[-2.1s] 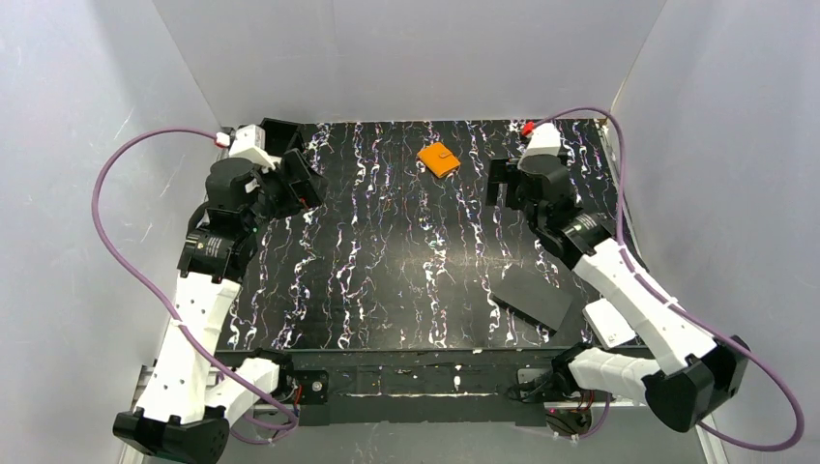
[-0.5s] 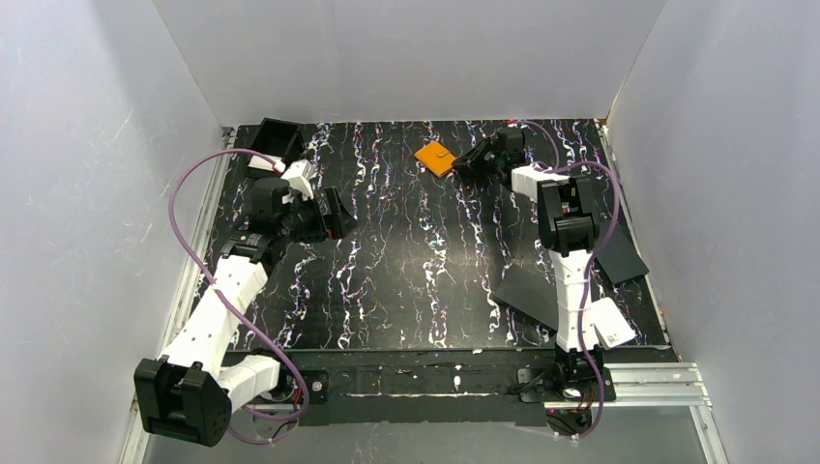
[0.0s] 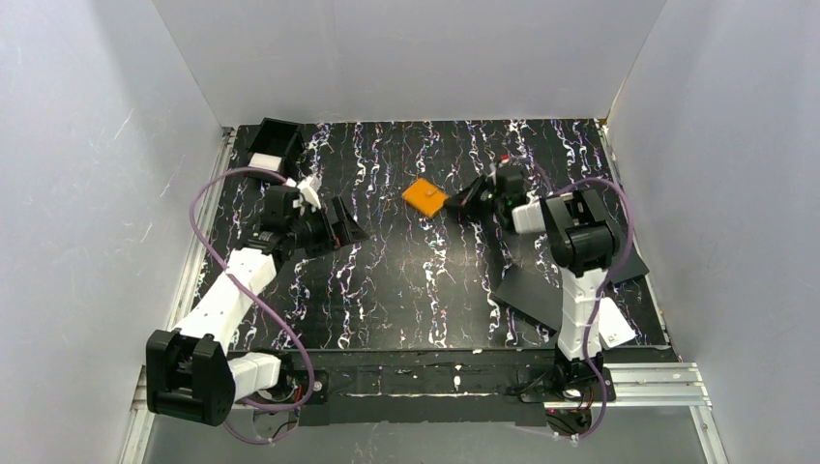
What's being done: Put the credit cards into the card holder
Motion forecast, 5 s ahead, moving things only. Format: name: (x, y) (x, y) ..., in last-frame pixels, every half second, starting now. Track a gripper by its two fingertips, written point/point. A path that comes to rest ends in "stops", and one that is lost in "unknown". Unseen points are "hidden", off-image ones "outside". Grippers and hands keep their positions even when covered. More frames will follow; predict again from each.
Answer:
orange card holder: (424, 196) (392, 269) (386, 269) (387, 269) (387, 261) (382, 266) (381, 269) (386, 270) (388, 270) stops
robot's left gripper: (341, 245)/(368, 237) (368, 302)/(379, 282) (381, 291)/(386, 276) (386, 276)/(387, 273) (385, 267)/(386, 266) (383, 276)/(384, 275) stops
robot's right gripper: (445, 201)/(445, 201) (418, 267)/(418, 267) (406, 270)/(406, 270) (410, 272)/(412, 274) (406, 274)/(424, 264) (390, 268)/(409, 255) (390, 264)/(402, 258) (405, 269)/(420, 260) (383, 272)/(399, 260) (390, 267)/(399, 260) (422, 262)/(424, 261)

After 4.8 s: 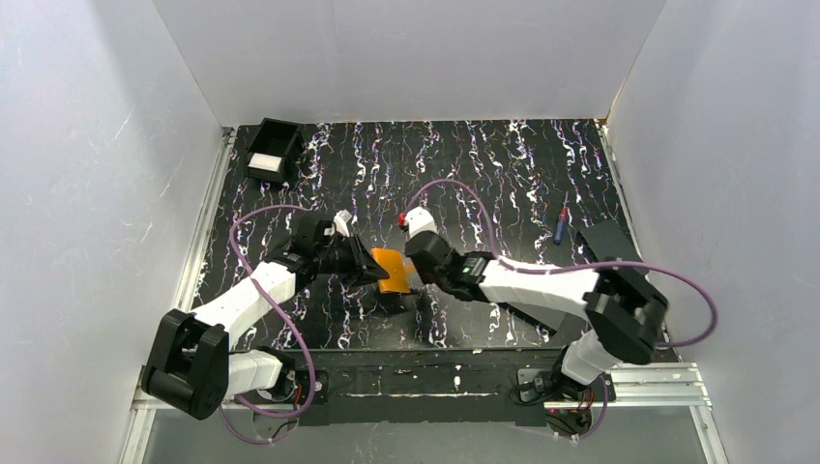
orange card holder: (391, 270) (396, 266) (398, 264) (403, 268) (417, 278) (421, 285) (443, 288) (442, 290) (443, 290) (445, 290) (437, 288)
robot's left gripper: (386, 276)/(388, 275) (391, 271)/(392, 271) (393, 271)/(394, 270) (387, 280)/(394, 276) (383, 296)/(401, 288) (407, 284)/(418, 282) (400, 287)/(418, 283) (408, 292)/(421, 288) (408, 296)/(415, 294) (415, 296)/(415, 296) (419, 281)/(419, 281)
robot's right gripper: (422, 262)/(427, 259) (414, 264)/(430, 256) (419, 262)/(431, 258) (424, 260)/(424, 260) (426, 268)/(426, 268) (457, 272)/(458, 272) (483, 287)/(484, 287) (479, 284)/(481, 284) (481, 283)/(483, 283) (476, 283)/(481, 282) (455, 266)/(481, 259)

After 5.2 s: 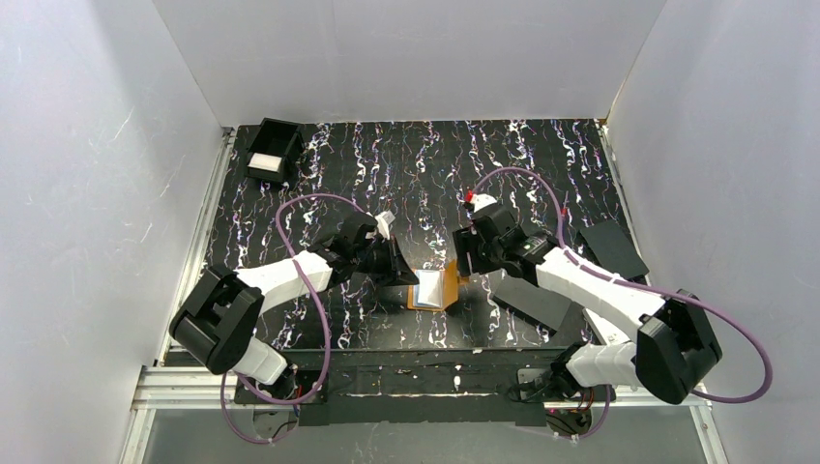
robot's left gripper: (419, 281)/(419, 281) (416, 287)/(416, 287) (407, 300)/(417, 296) (417, 296)/(420, 295) (421, 291)/(421, 291) (419, 293)/(419, 293) stops
robot's right gripper: (458, 266)/(483, 259) (443, 274)/(465, 267) (468, 285)/(469, 285) (463, 282)/(464, 282) (457, 280)/(477, 274) (433, 277)/(450, 272) (437, 289)/(445, 287) (444, 284)/(458, 283) (444, 285)/(459, 284) (436, 281)/(452, 280) (435, 280)/(445, 280)

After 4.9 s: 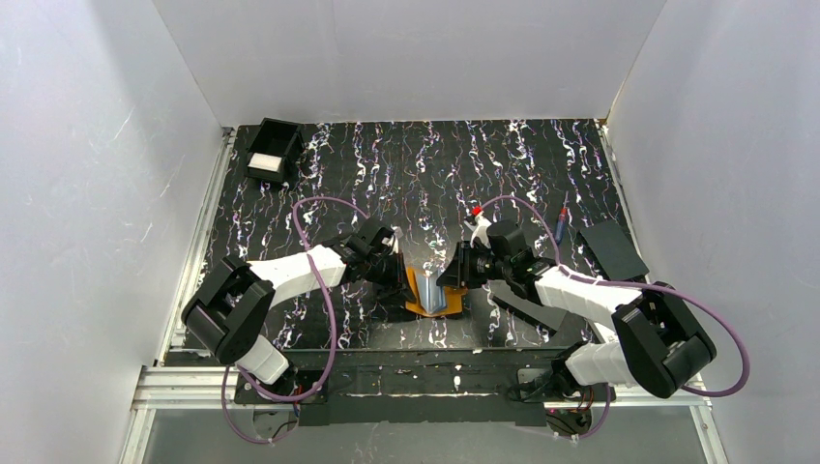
robot's left gripper: (415, 300)/(415, 300) (393, 299)/(414, 298) (408, 288)/(422, 288) (426, 291)/(434, 291) (429, 297)/(435, 297) (426, 297)/(435, 298) (426, 296)/(436, 297) (427, 296)/(435, 296) (421, 302)/(427, 302) (417, 300)/(426, 300) (413, 304)/(416, 304)

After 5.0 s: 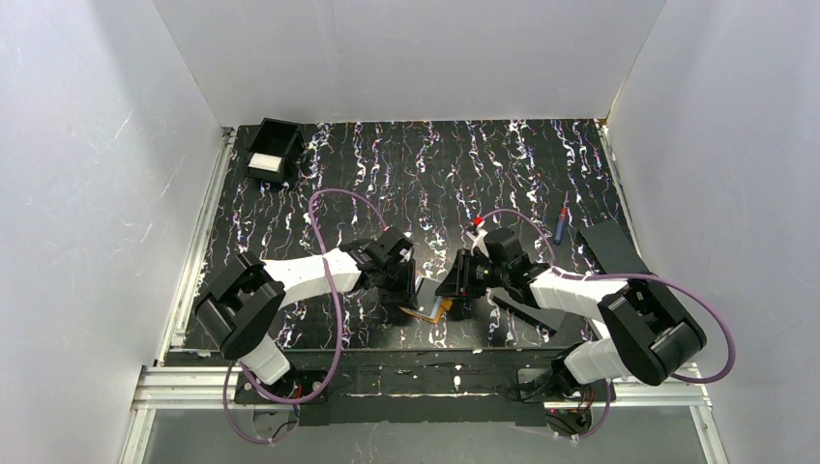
orange card holder: (427, 301) (427, 296) (427, 296) (427, 296) (416, 299) (407, 302) (404, 299) (400, 296) (394, 294) stops
robot's left gripper: (411, 303)/(416, 304) (414, 304)/(416, 304) (415, 304)/(417, 304) (415, 305)/(416, 304) (419, 306)/(420, 306) (408, 297)/(418, 296) (392, 295)/(403, 291) (388, 291)/(403, 286) (370, 290)/(394, 286) (362, 290)/(383, 282) (365, 290)/(386, 280)
robot's right gripper: (436, 290)/(443, 292) (434, 290)/(443, 293) (434, 288)/(443, 290) (432, 292)/(439, 294) (426, 292)/(430, 293) (418, 290)/(426, 291) (403, 297)/(411, 297) (392, 286)/(400, 287) (381, 283)/(392, 284) (373, 286)/(386, 286) (388, 284)/(404, 280)

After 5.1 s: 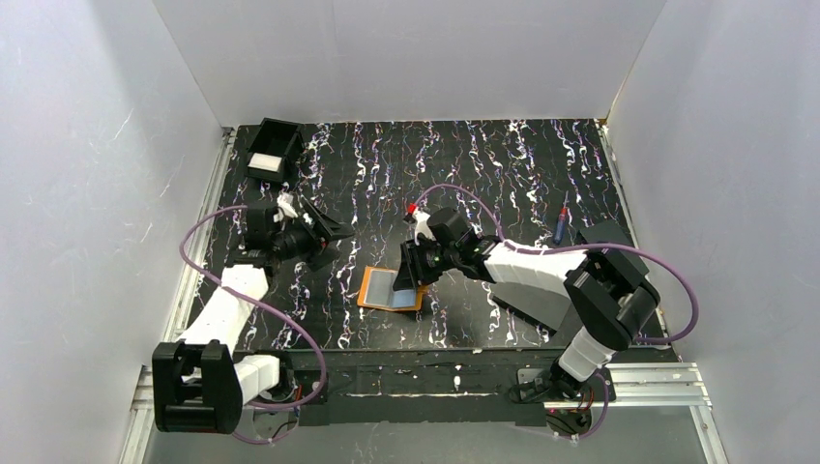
robot's left gripper: (342, 251)/(354, 234) (384, 281)/(387, 277) (378, 294)/(381, 291) (365, 269)/(379, 259) (279, 218)/(295, 191) (250, 195)/(263, 168) (278, 166)/(291, 152) (269, 133)/(293, 129) (276, 145)/(292, 143) (278, 145)/(290, 144) (283, 152)/(292, 152)
robot's right gripper: (393, 287)/(403, 283) (400, 296)/(404, 294) (409, 303)/(412, 302) (401, 289)/(411, 286) (399, 284)/(413, 280) (403, 281)/(418, 275) (413, 277)/(428, 271) stops

